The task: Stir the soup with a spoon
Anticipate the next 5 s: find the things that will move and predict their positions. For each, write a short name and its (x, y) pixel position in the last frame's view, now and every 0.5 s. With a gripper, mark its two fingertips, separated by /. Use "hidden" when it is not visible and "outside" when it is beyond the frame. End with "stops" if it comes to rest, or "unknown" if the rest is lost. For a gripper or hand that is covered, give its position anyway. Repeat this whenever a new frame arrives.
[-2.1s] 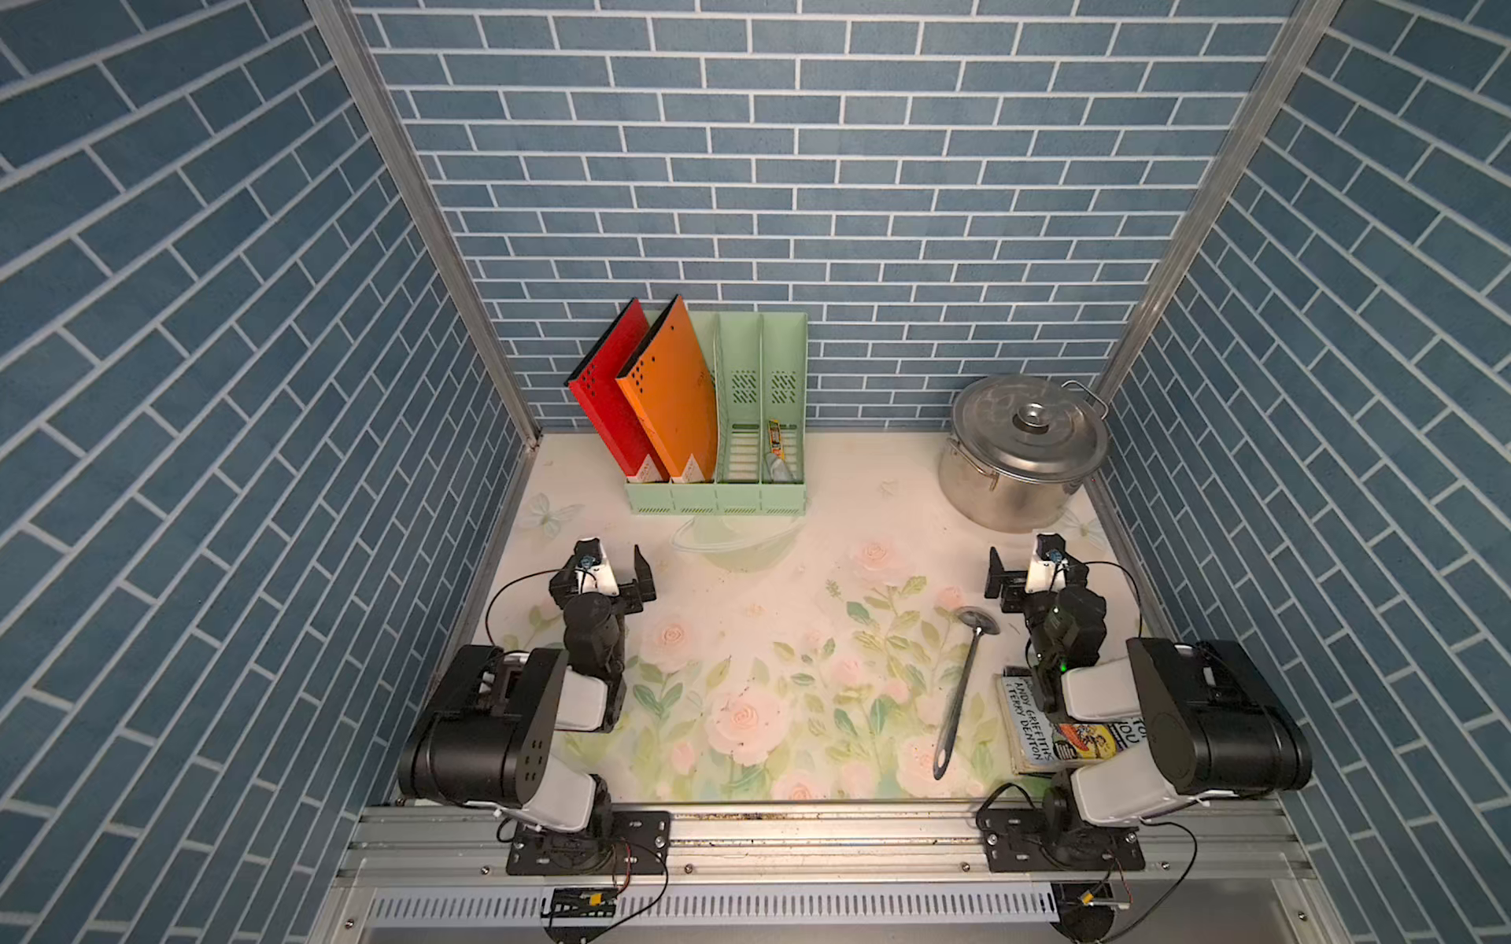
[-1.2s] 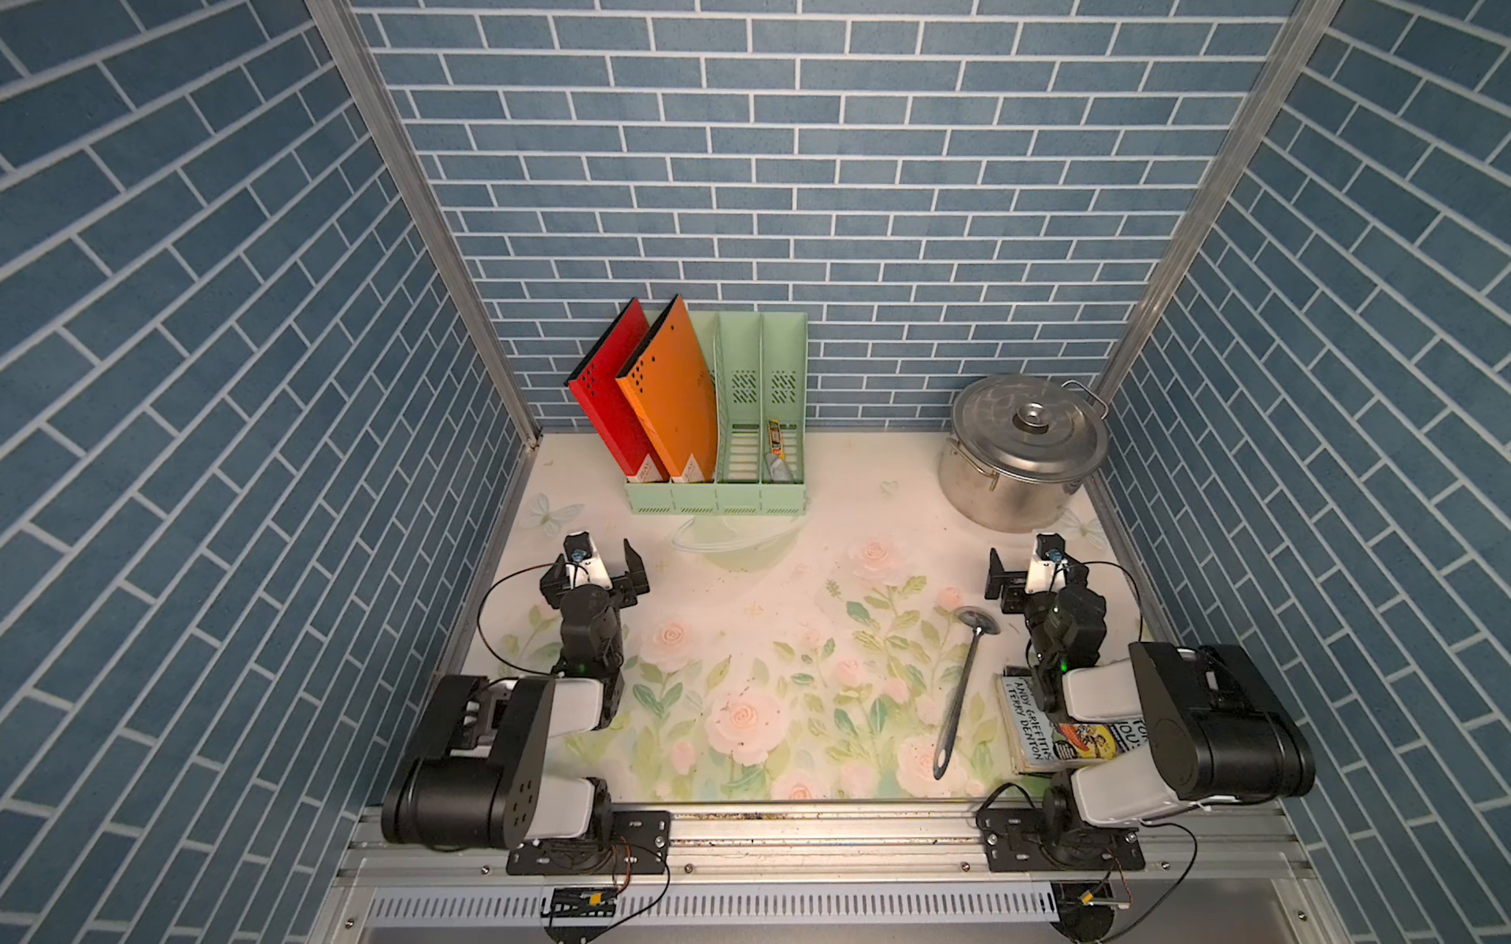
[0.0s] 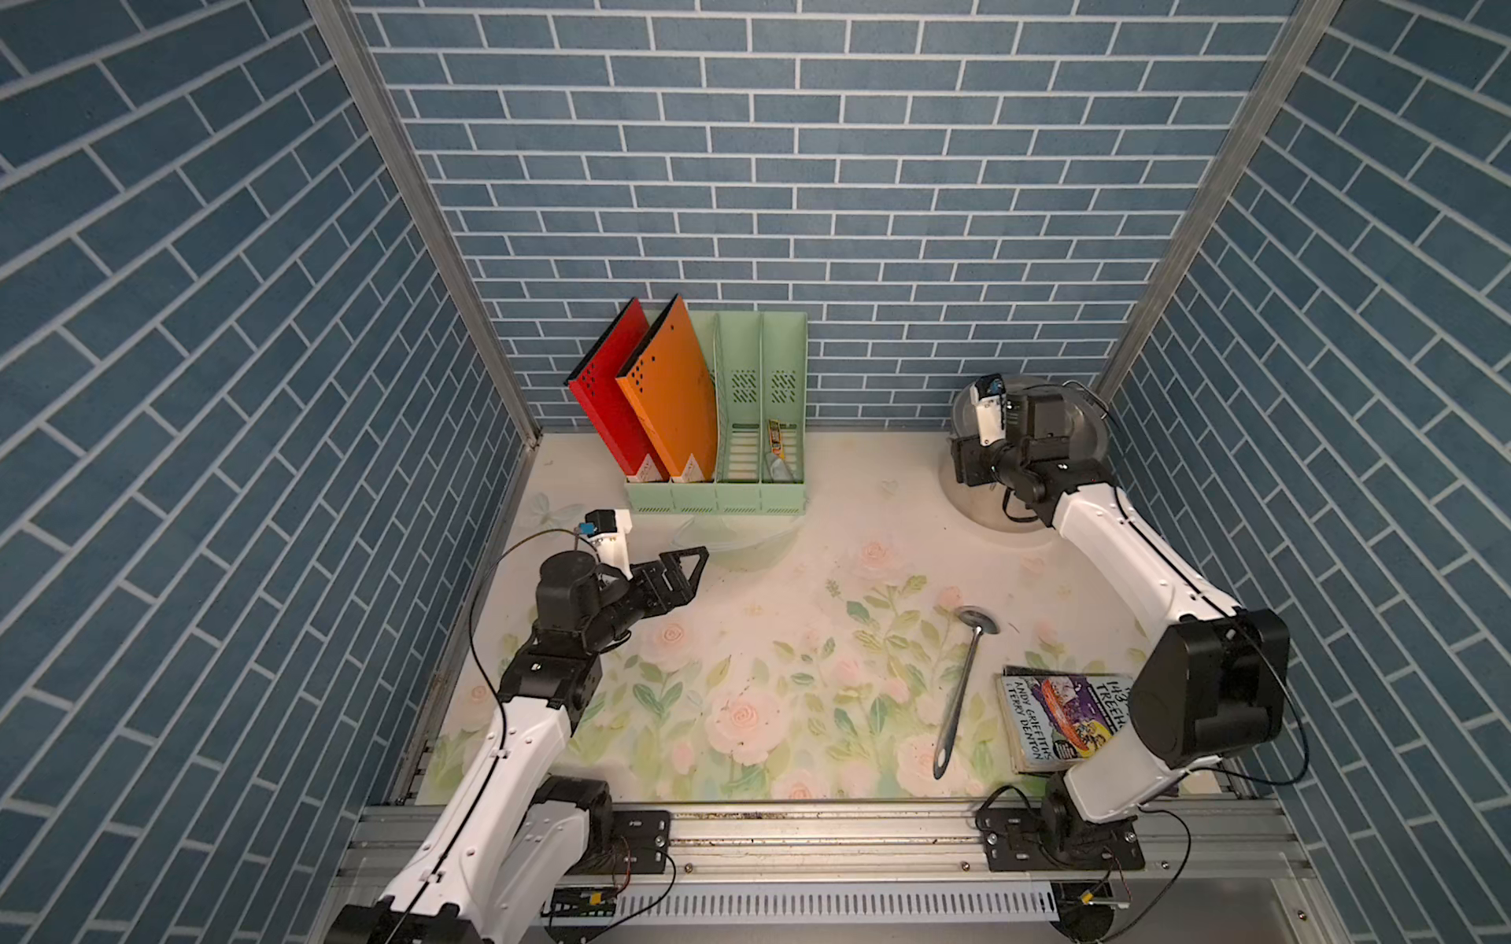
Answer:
steel pot: (1018, 458) (1018, 458) (1018, 458) (1011, 464) (925, 497) (842, 559) (779, 614) stops
steel pot lid: (1029, 425) (1029, 425) (1029, 427) (1023, 432) (933, 466) (844, 534) (779, 591) (777, 597) stops
robot's left gripper: (664, 564)/(706, 552) (662, 570)/(704, 558) (657, 573)/(700, 560) (650, 568)/(695, 555) (631, 565)/(682, 553) (614, 575)/(670, 564) (552, 584)/(618, 564) (542, 597)/(608, 573) (586, 604)/(646, 586) stops
robot's right gripper: (953, 449)/(993, 440) (949, 459)/(977, 446) (955, 463)/(969, 455) (951, 459)/(955, 456) (867, 505)/(871, 500) (785, 601)/(788, 595) (721, 684)/(724, 677) (686, 722)/(709, 670) (770, 588)/(819, 537) (756, 628)/(796, 575) (754, 620)/(791, 572)

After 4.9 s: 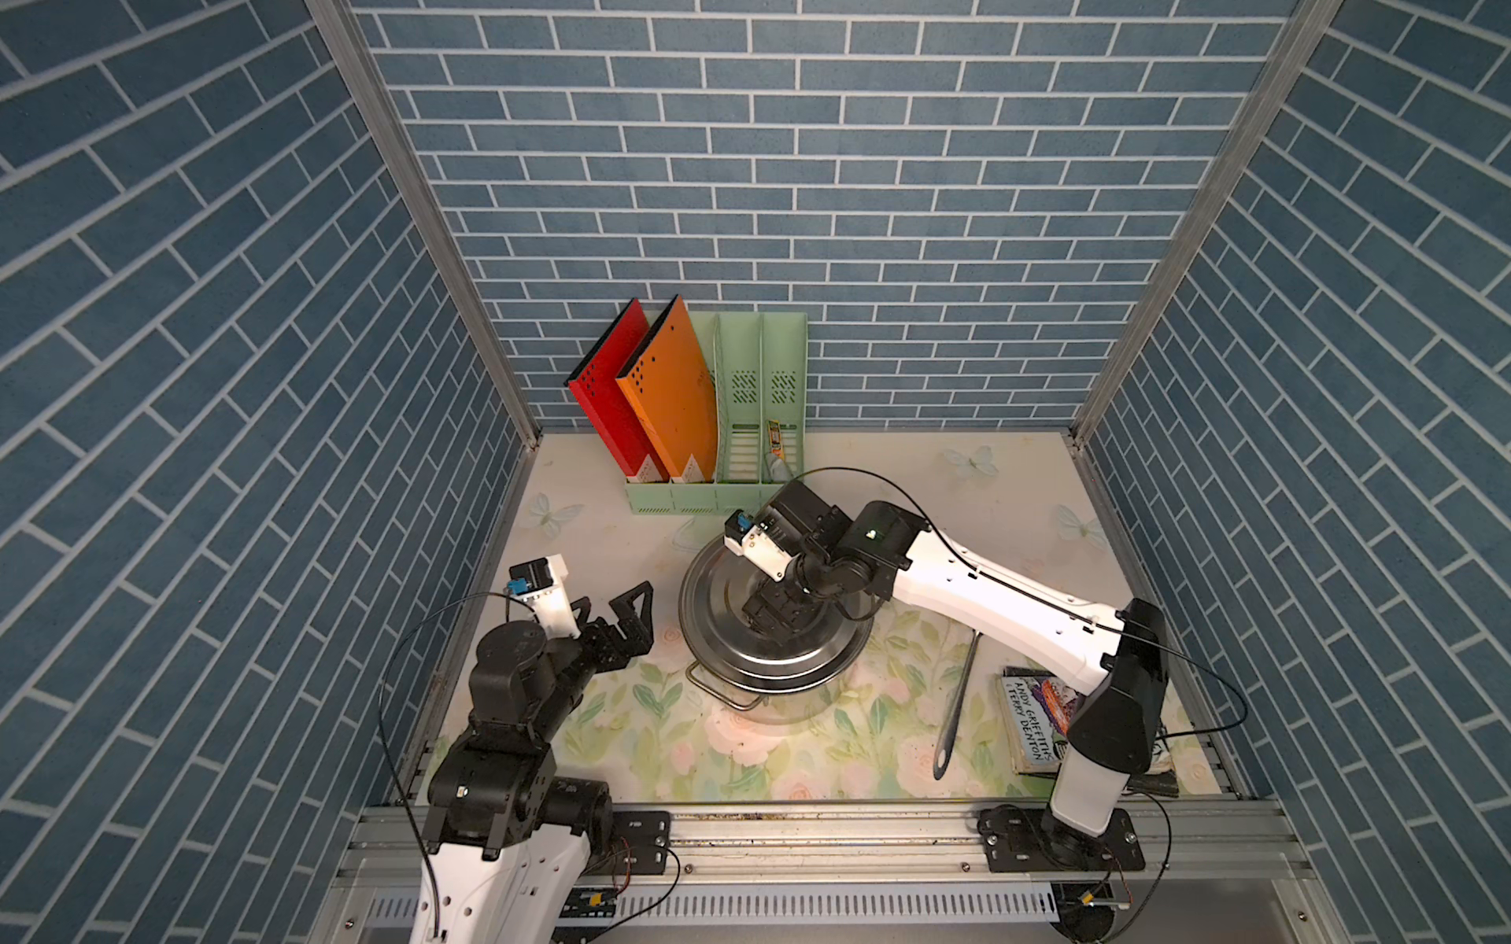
steel pot lid: (774, 604) (774, 604) (774, 604) (774, 590) (849, 570) (942, 555) (1029, 541) stops
robot's left gripper: (591, 600)/(650, 586) (591, 600)/(650, 586) (590, 599)/(650, 586) (590, 599)/(649, 586) (590, 599)/(649, 586) (590, 599)/(649, 586) (590, 601)/(649, 587) (589, 601)/(649, 587) (602, 588)/(659, 578) (627, 556)/(678, 560) (629, 560)/(681, 566)
robot's right gripper: (753, 621)/(791, 572) (760, 610)/(789, 573) (763, 603)/(787, 571) (764, 594)/(789, 563) (859, 484)/(894, 462) (1014, 492)/(1051, 493) (1013, 526)/(1046, 530) (1004, 531)/(1044, 536) (1003, 498)/(1053, 501) (949, 653)/(980, 659) (953, 672)/(977, 680)

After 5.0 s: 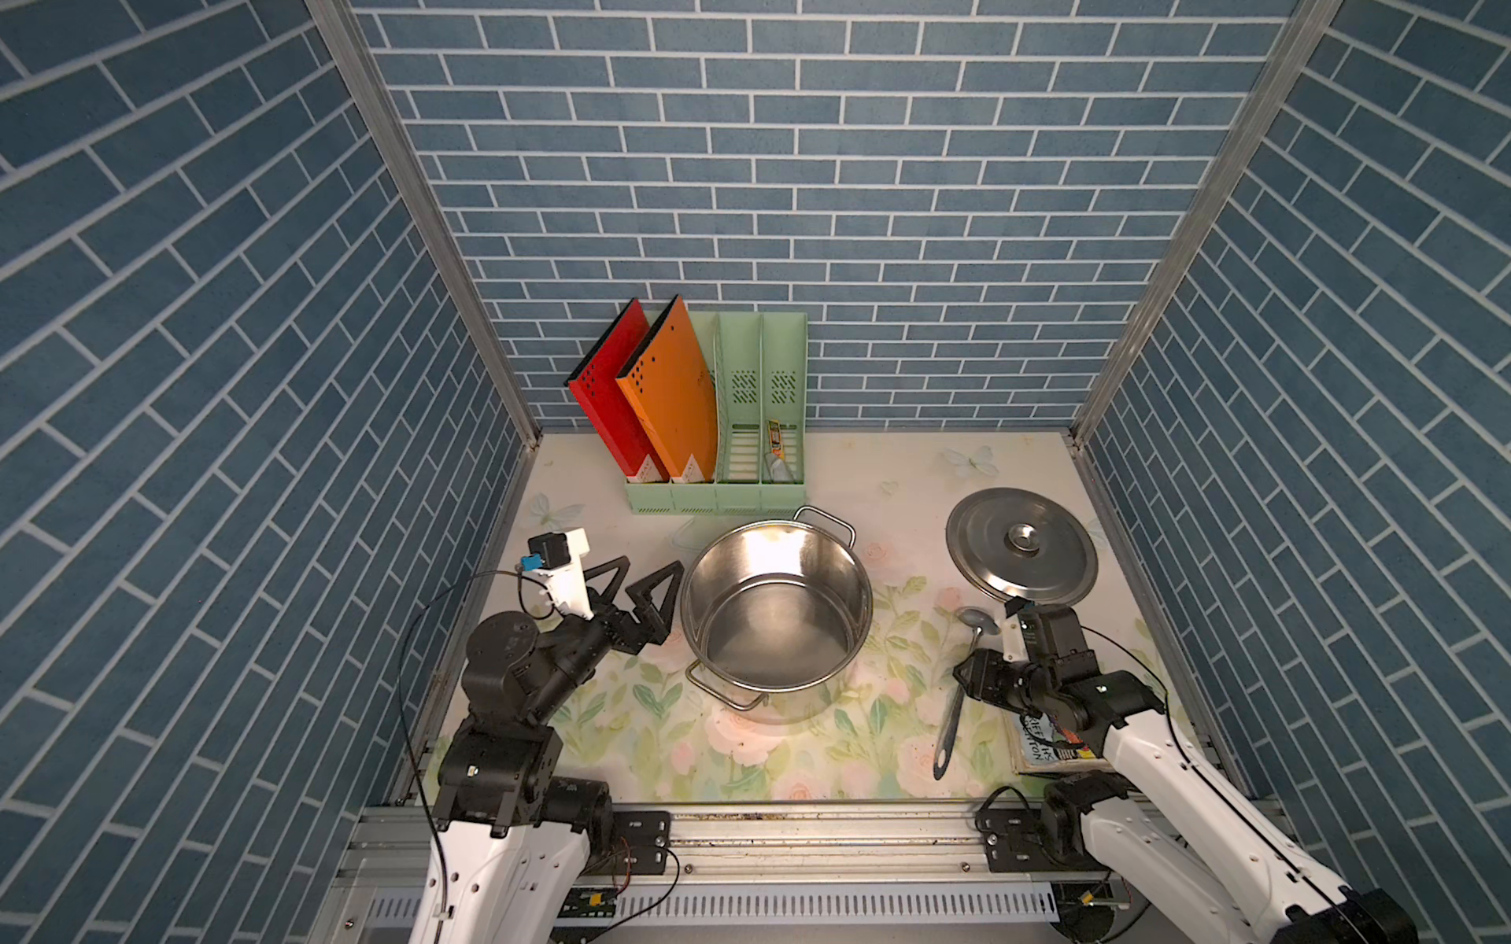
metal ladle: (963, 687) (962, 687) (958, 680) (954, 616) (918, 586) (887, 592) (874, 602) (852, 601) (774, 601) (749, 615) (734, 599)
robot's left gripper: (630, 560)/(681, 566) (629, 563)/(681, 568) (633, 565)/(686, 571) (752, 516)/(807, 563) (852, 607)/(857, 664) (905, 646)/(894, 670) (909, 645)/(906, 654) (895, 612)/(896, 616) (791, 525)/(796, 528) (750, 543)/(755, 545) (736, 530)/(740, 532)
robot's right gripper: (954, 672)/(978, 681) (949, 686)/(968, 693) (948, 677)/(950, 678) (941, 603)/(942, 603) (907, 561)/(908, 561) (868, 583)/(868, 584) (855, 596)/(855, 597) (872, 584)/(876, 595) (967, 570)/(990, 547) (952, 571)/(991, 548) (969, 579)/(1006, 553)

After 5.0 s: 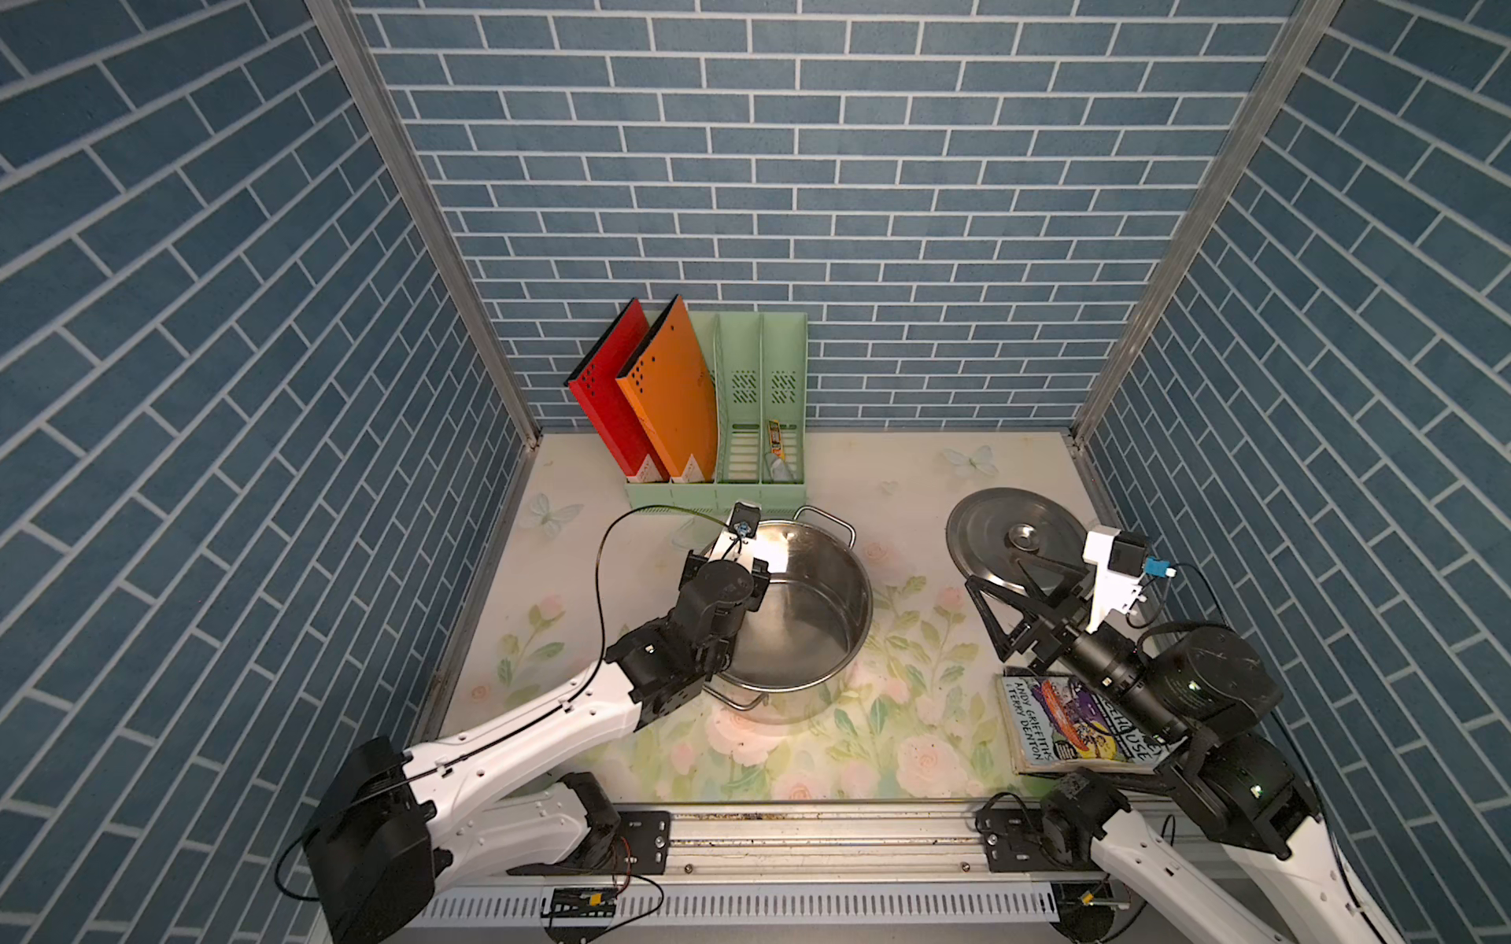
metal ladle: (734, 599) (798, 578) (838, 614) (789, 647) (735, 634) (736, 601) (789, 591) (810, 645) (753, 654) (720, 618) (777, 572)
robot's left gripper: (736, 530)/(740, 532) (809, 501)/(812, 503) (874, 551)/(878, 554) (825, 592)/(828, 595) (739, 580)/(743, 582) (741, 531)/(745, 532) (831, 522)/(834, 524) (861, 599)/(865, 602) (771, 600)/(775, 602) (715, 558)/(719, 559) (784, 500)/(788, 501)
robot's right gripper: (969, 579)/(1006, 553) (987, 584)/(1027, 560) (998, 588)/(1040, 565) (988, 580)/(1030, 558) (974, 578)/(1015, 555) (978, 579)/(1020, 556) (999, 583)/(1042, 562) (998, 581)/(1041, 561) (968, 574)/(1011, 554) (973, 575)/(1016, 555) (991, 581)/(1034, 562)

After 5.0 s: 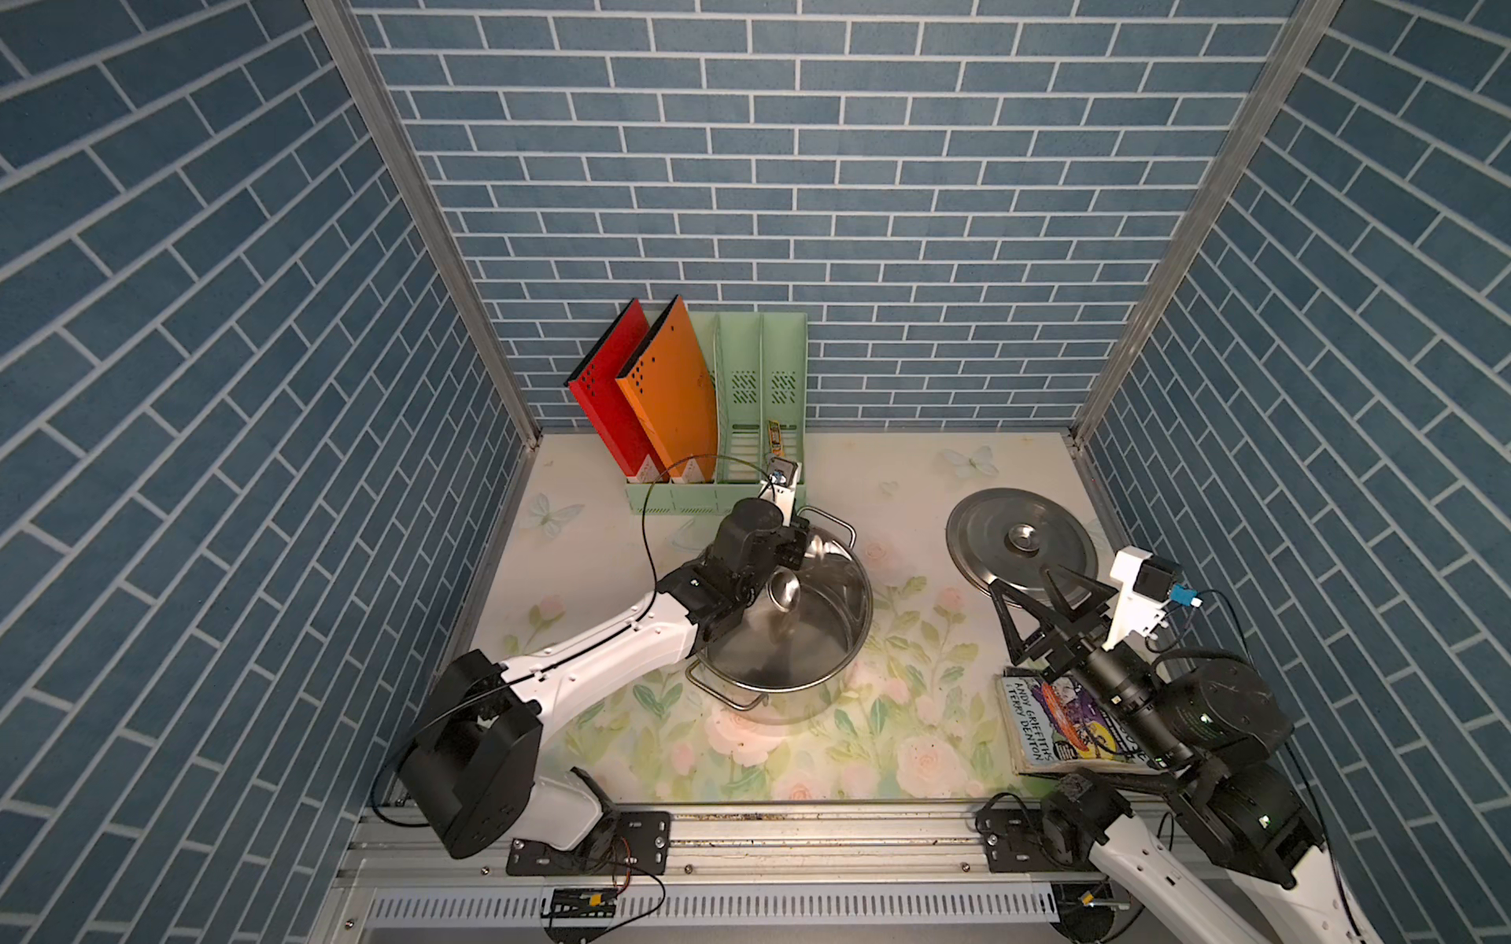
metal ladle: (781, 569) (836, 611) (778, 635) (736, 626) (761, 592) (813, 609) (784, 633) (713, 621) (745, 602) (818, 602) (822, 640)
robot's left gripper: (790, 501)/(794, 502) (864, 553)/(868, 556) (805, 593)/(809, 596) (728, 565)/(732, 566) (767, 511)/(771, 513) (845, 540)/(848, 543) (811, 588)/(815, 591) (703, 557)/(708, 557) (746, 506)/(749, 507) (843, 519)/(847, 521) (847, 581)/(850, 583)

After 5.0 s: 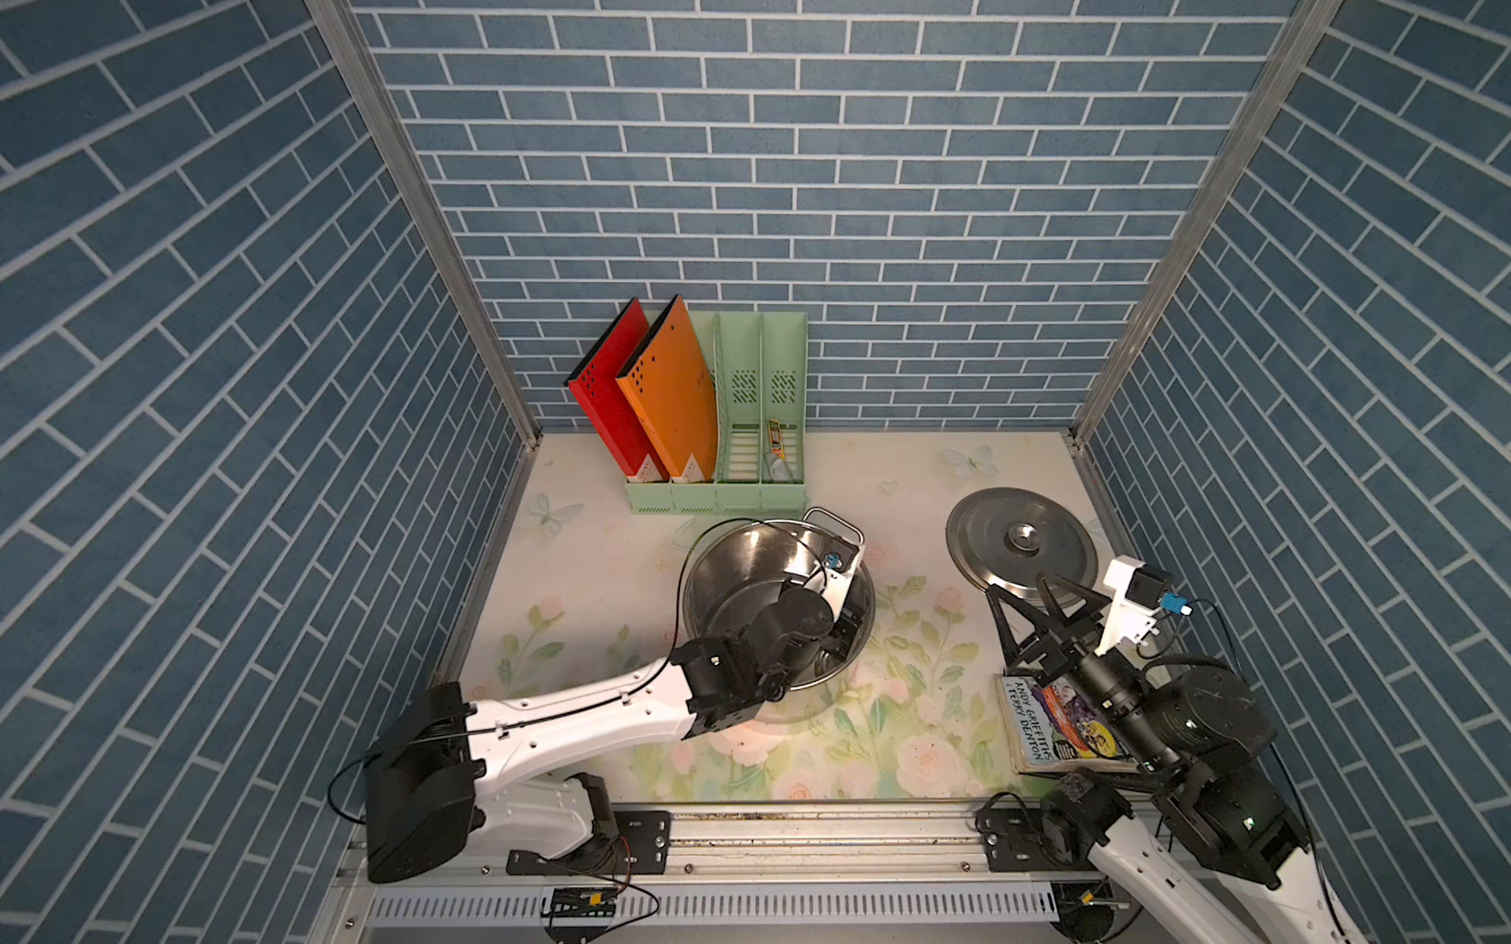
metal ladle: (826, 640) (759, 643) (732, 612) (790, 583) (831, 623) (785, 644) (749, 620) (802, 581) (840, 623) (787, 639) (722, 614)
robot's left gripper: (851, 577)/(855, 579) (765, 589)/(769, 590) (727, 547)/(731, 548) (802, 512)/(806, 514) (866, 565)/(870, 568) (802, 600)/(806, 603) (719, 557)/(723, 557) (802, 505)/(806, 506) (879, 570)/(883, 573) (803, 594)/(807, 597) (728, 546)/(732, 547)

